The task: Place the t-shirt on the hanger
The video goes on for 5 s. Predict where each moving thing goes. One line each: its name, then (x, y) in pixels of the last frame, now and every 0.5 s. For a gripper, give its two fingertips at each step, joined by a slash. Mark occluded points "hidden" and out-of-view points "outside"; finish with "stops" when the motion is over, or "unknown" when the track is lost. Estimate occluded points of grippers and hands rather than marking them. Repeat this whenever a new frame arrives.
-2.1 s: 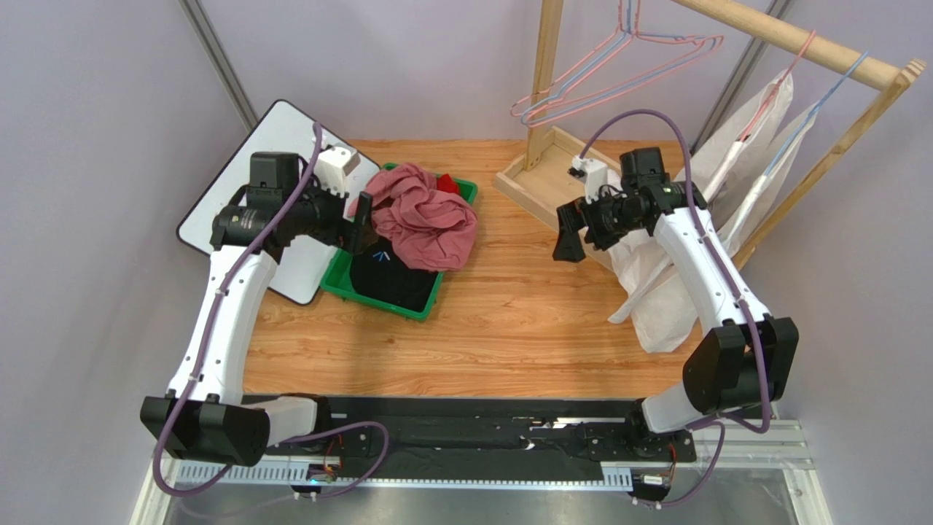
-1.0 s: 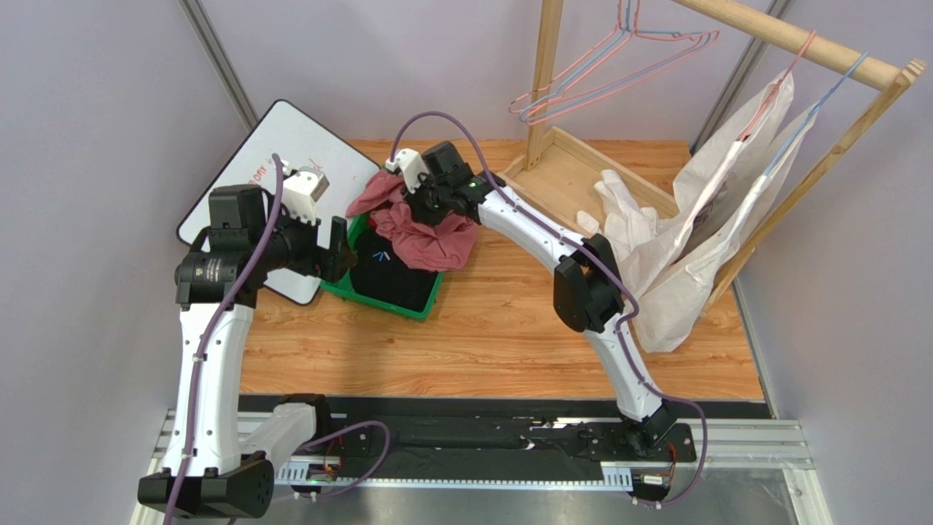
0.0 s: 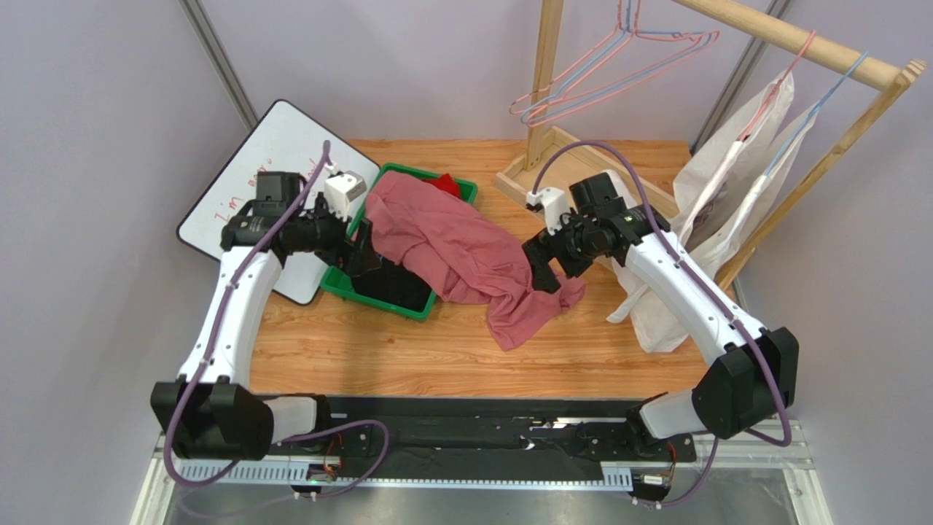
pink t-shirt: (466, 255) (466, 257) (469, 263) (492, 298) (485, 292) (483, 291) (490, 282) (521, 274) (523, 274) (523, 272) (508, 239)
robot's left gripper: (354, 244)/(381, 263) (384, 201)/(404, 222) (413, 214)/(413, 214) (495, 250)/(499, 278) (372, 230)/(392, 243) (347, 236)/(374, 250) (350, 245)/(375, 261) (412, 256)/(421, 289) (442, 220)/(440, 253) (438, 254)/(436, 261) (417, 152)/(417, 152)
robot's right gripper: (535, 288)/(562, 264) (524, 284)/(548, 261) (557, 266)/(586, 246) (573, 262)/(602, 244) (495, 327)/(506, 305) (455, 360)/(466, 341) (524, 274)/(524, 274) (582, 237)/(582, 237) (586, 236)/(586, 236) (589, 230)/(589, 230) (614, 162)/(614, 162)

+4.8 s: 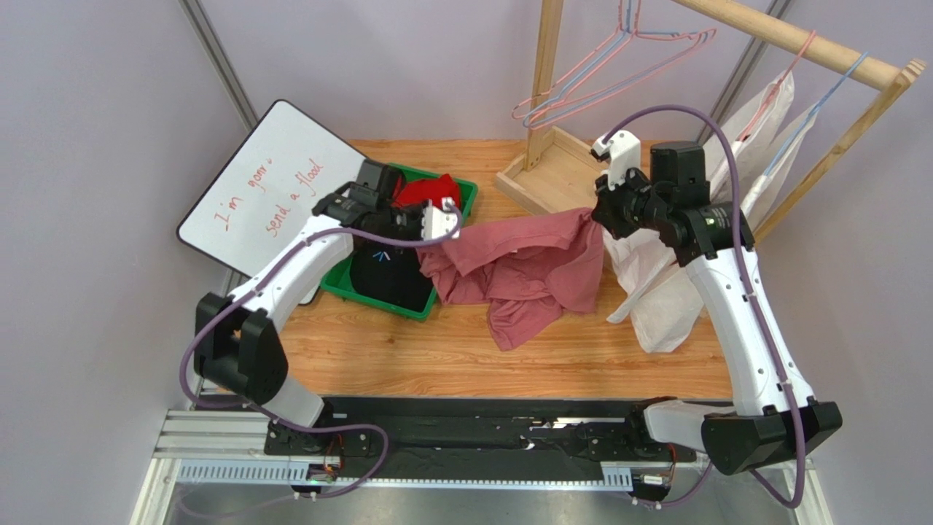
pink t-shirt: (522, 265) (491, 206) (477, 293) (471, 307) stops
robot's left gripper: (437, 237)/(437, 237) (369, 143)/(369, 143) (389, 246)/(389, 246) (372, 284)/(372, 284) (391, 260)/(399, 274) (399, 295)/(401, 301) (405, 267)/(411, 275) (390, 230)/(410, 245) (395, 185)/(419, 210) (390, 180)/(415, 206) (389, 180)/(414, 206)
robot's right gripper: (596, 215)/(596, 215) (662, 119)/(662, 119) (584, 231)/(584, 231) (545, 273)/(548, 270) (545, 259)/(548, 255) (531, 298)/(532, 296) (515, 268)/(520, 264) (529, 236)/(549, 225) (562, 125)/(601, 124) (618, 49)/(635, 67) (613, 52)/(620, 60)

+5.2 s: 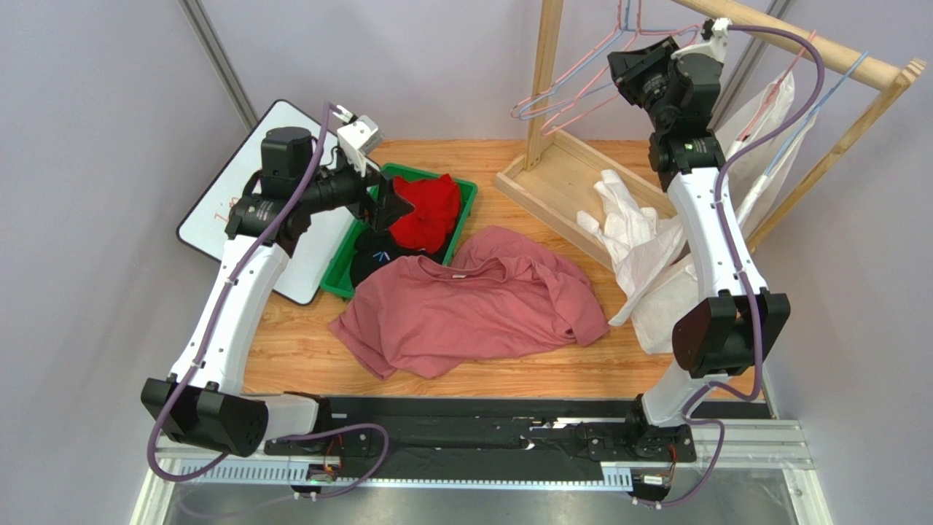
pink wire hanger: (624, 69) (624, 69) (645, 70) (612, 175) (525, 292) (489, 328) (493, 324) (489, 298) (494, 283) (506, 268) (531, 246)
robot's left gripper: (388, 180)/(414, 206) (388, 180)/(414, 206) (390, 183)/(415, 209) (397, 216)/(416, 248) (409, 245)/(418, 297) (459, 291)/(447, 333) (454, 304)/(454, 304) (452, 301)/(452, 301) (458, 295)/(458, 295) (429, 249)/(443, 268) (406, 235)/(422, 255)
robot's right gripper: (613, 54)/(615, 57) (614, 54)/(614, 54) (635, 56)/(635, 56) (600, 174)/(600, 174) (531, 309)/(531, 309) (508, 354)/(508, 354) (508, 347)/(505, 305) (496, 297)/(506, 250) (490, 275)/(493, 252) (513, 242)/(513, 242) (531, 234)/(531, 234)

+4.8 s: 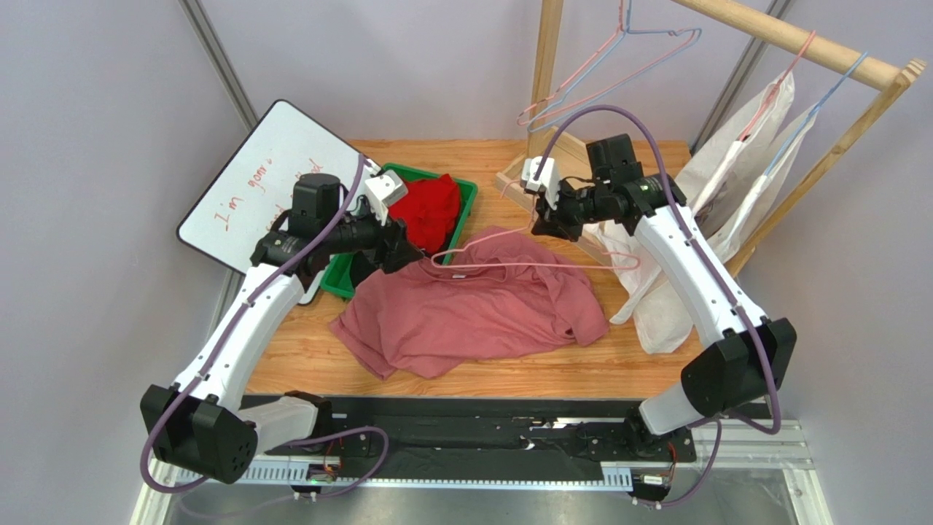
pink wire hanger: (534, 245) (526, 249) (526, 240) (523, 245) (514, 248) (502, 248) (498, 250) (488, 254) (473, 253) (462, 250) (456, 260)
robot's left gripper: (407, 234)/(423, 254) (406, 238)/(422, 258) (407, 242)/(423, 261) (407, 245)/(422, 262) (406, 252)/(417, 267) (412, 256)/(418, 273) (408, 261)/(414, 281) (425, 270)/(426, 275) (430, 264)/(432, 270) (436, 256)/(436, 258) (427, 258)/(427, 258)
robot's right gripper: (533, 230)/(533, 230) (524, 234)/(524, 234) (526, 223)/(526, 223) (525, 227)/(525, 227) (515, 234)/(515, 234) (504, 229)/(504, 229) (500, 234)/(500, 234) (487, 236)/(487, 236) (466, 232)/(466, 232) (448, 235)/(448, 235) (479, 222)/(490, 210)

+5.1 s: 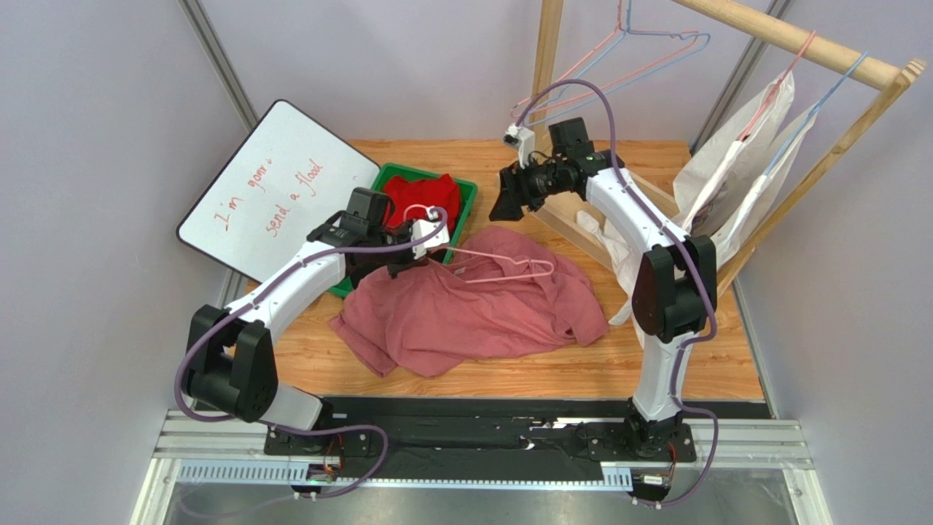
pink t-shirt: (468, 305) (468, 305) (468, 304) (467, 303) (465, 302) (469, 300) (470, 298) (472, 299) (485, 297) stops
pink wire hanger: (455, 262) (459, 277) (454, 272) (445, 256) (452, 252) (466, 249) (466, 245) (469, 246) (485, 244) stops
robot's left gripper: (428, 263)/(428, 263) (435, 274)/(435, 274) (431, 271)/(431, 271) (406, 260)/(406, 260) (417, 257)/(417, 257) (444, 251)/(444, 251) (449, 244)/(449, 244) (450, 248)/(450, 248) (441, 248)/(442, 256) (436, 229)/(444, 258) (453, 239)/(453, 239)
robot's right gripper: (490, 219)/(503, 208) (489, 258)/(506, 244) (512, 268)/(514, 265) (546, 254)/(546, 254) (533, 243)/(533, 243) (507, 250)/(517, 232) (498, 254)/(504, 231) (475, 247)/(475, 246) (490, 239)/(490, 239) (492, 228)/(492, 228) (501, 234)/(501, 234)

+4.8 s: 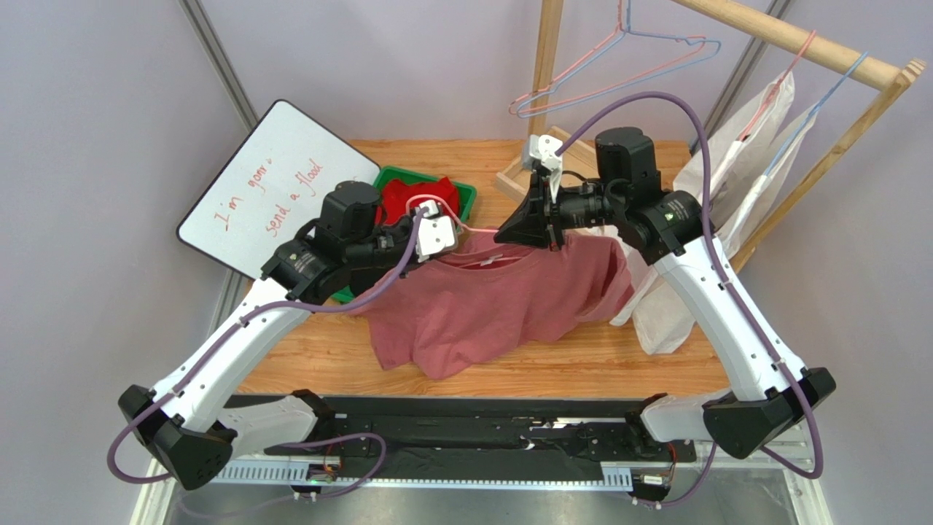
pink t-shirt: (487, 296) (482, 299) (476, 300) (473, 299) (503, 290) (561, 290) (599, 227) (608, 203) (608, 208) (612, 207) (606, 212)
pink wire hanger: (487, 245) (480, 246) (476, 246) (480, 244) (526, 231) (598, 231) (672, 140) (710, 97) (722, 108) stops
robot's left gripper: (449, 242)/(450, 249) (454, 238)/(454, 238) (458, 240)/(458, 241) (462, 233)/(461, 270) (434, 214)/(444, 255) (443, 212)/(457, 252) (440, 213)/(455, 253) (439, 212)/(454, 252) (442, 213)/(457, 252) (444, 214)/(458, 253) (435, 205)/(453, 242)
robot's right gripper: (498, 233)/(498, 233) (496, 247)/(500, 229) (481, 249)/(481, 249) (481, 239)/(481, 239) (516, 223)/(516, 223) (603, 243)/(603, 243) (668, 144)/(668, 144) (698, 89)/(698, 89) (713, 104)/(713, 104) (683, 106)/(715, 121) (622, 120)/(682, 123)

